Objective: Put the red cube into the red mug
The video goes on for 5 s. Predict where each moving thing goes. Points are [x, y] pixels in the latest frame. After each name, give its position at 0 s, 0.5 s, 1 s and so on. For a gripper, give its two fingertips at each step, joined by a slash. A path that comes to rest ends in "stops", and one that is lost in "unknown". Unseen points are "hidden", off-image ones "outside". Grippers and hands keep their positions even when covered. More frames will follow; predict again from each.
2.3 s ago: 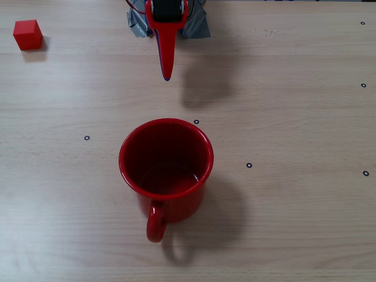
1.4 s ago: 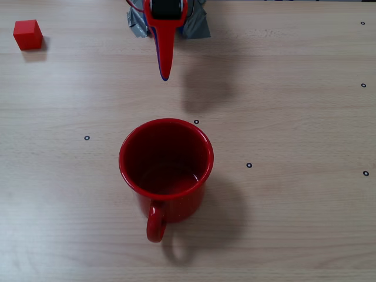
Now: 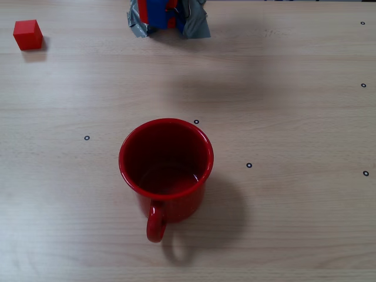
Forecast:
red and blue gripper: outside outside outside outside outside [21, 9]/[32, 0] [12, 20]/[22, 0] [20, 38]/[27, 13] [21, 48]/[28, 22] [20, 57]/[27, 28] [24, 57]/[29, 30]

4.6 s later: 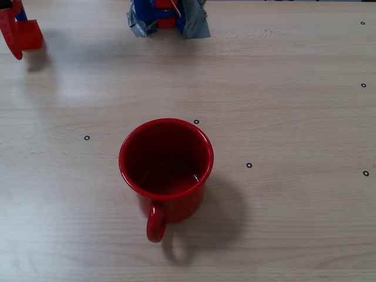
red cube: [28, 35] [28, 35] [28, 36] [30, 33] [10, 19] [1, 4] [0, 0] [4, 33] [75, 56] [136, 64] [159, 122]
red and blue gripper: [19, 58]/[26, 29] [24, 56]/[29, 30] [27, 50]/[30, 30] [30, 44]/[31, 27] [9, 30]/[13, 13] outside outside [0, 50]/[15, 39] [67, 66]/[83, 51] [132, 74]/[138, 59] [156, 131]/[159, 115]

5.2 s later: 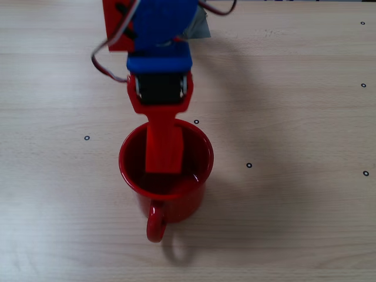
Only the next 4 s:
red cube: [164, 150] [169, 174] [171, 185] [172, 189] stops
red and blue gripper: [163, 158]/[164, 142] [172, 179]/[170, 155] [165, 177]/[165, 157] [150, 124]/[151, 115] [136, 26]/[135, 27] [142, 10]/[141, 11] [152, 37]/[151, 39] [163, 75]/[163, 77] [164, 78]/[163, 79]

